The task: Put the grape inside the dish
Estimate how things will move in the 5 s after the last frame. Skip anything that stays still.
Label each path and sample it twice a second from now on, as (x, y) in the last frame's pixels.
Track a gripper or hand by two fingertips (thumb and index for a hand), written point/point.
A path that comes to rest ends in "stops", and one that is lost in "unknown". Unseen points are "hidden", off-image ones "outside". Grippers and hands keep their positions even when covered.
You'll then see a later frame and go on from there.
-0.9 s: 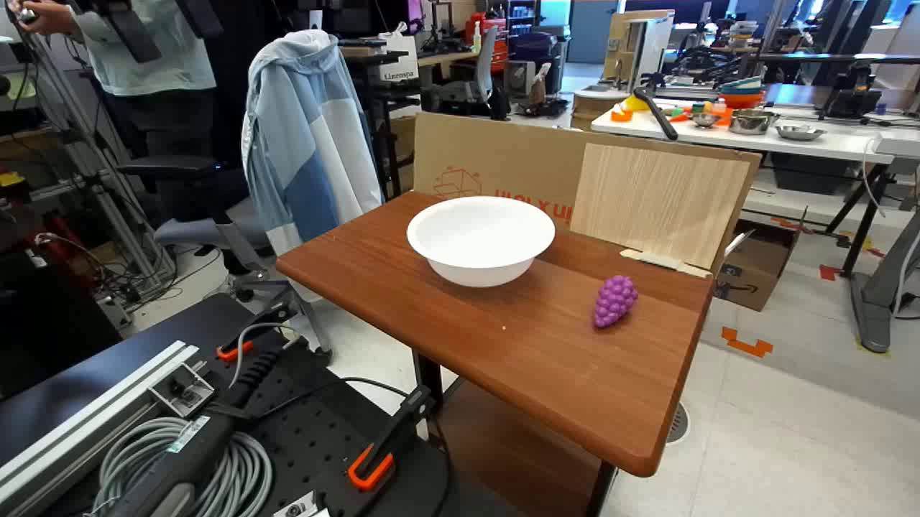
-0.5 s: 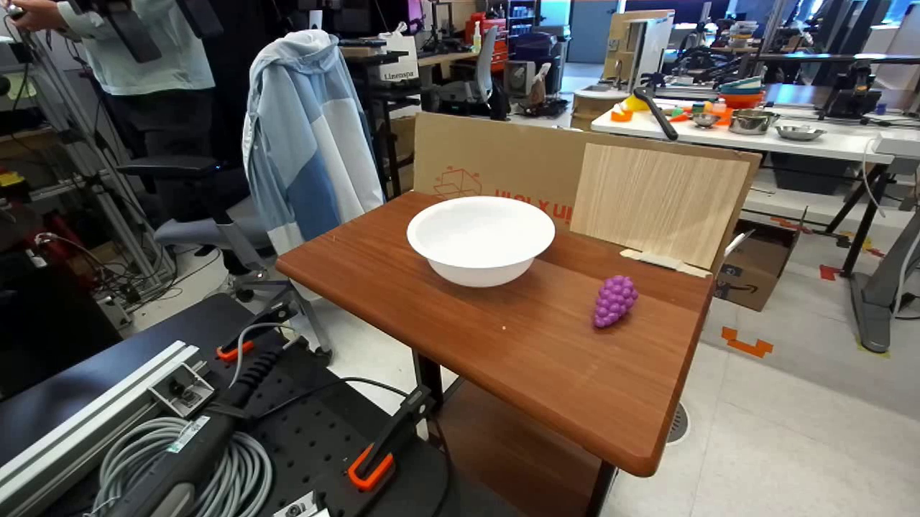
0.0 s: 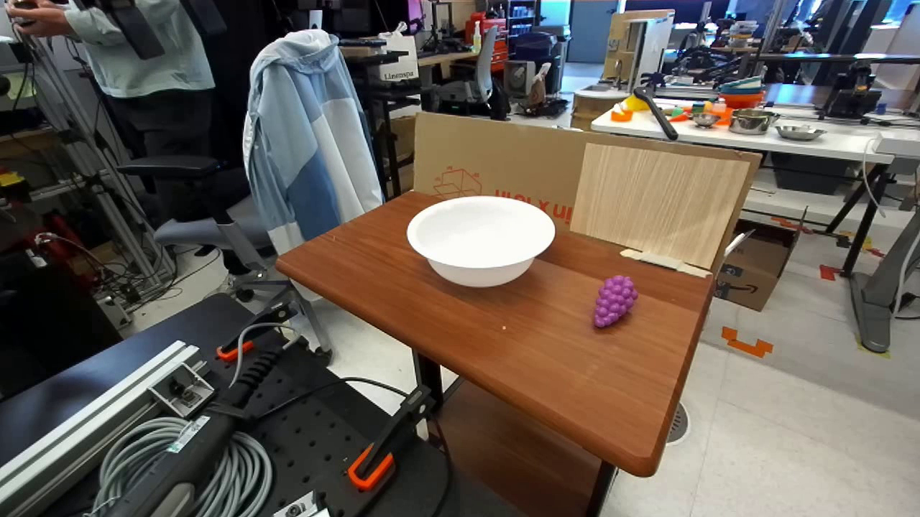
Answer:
human hand on the left: (14, 10)/(10, 20) (27, 16)/(22, 30) (32, 14)/(24, 29) (31, 14)/(24, 29) (31, 15)/(24, 30) (33, 17)/(26, 31) stops
gripper: (212, 30)/(157, 54) outside (457, 25)/(382, 4) (539, 32)/(461, 5) (722, 178)/(640, 119) (716, 278)/(662, 217) (715, 293)/(652, 236) (709, 296)/(621, 256) (692, 286)/(611, 251) (709, 275)/(632, 244) (671, 301)/(611, 270)

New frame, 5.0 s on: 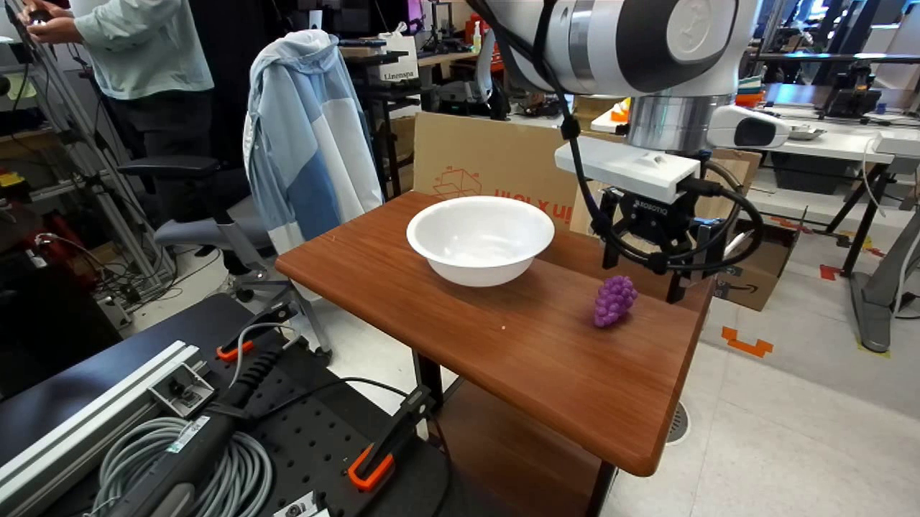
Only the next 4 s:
purple toy grape bunch: (614, 302) (614, 302) (616, 300) (612, 269) (575, 216) (527, 225) (486, 234) (487, 245) (487, 256)
gripper: (671, 301)/(611, 270) (632, 307)/(581, 274) (629, 333)/(598, 306) (618, 302)/(611, 296) (549, 232)/(549, 232) (478, 234)/(477, 234) (486, 249)/(463, 239) (493, 239)/(439, 221) (481, 230)/(419, 211)

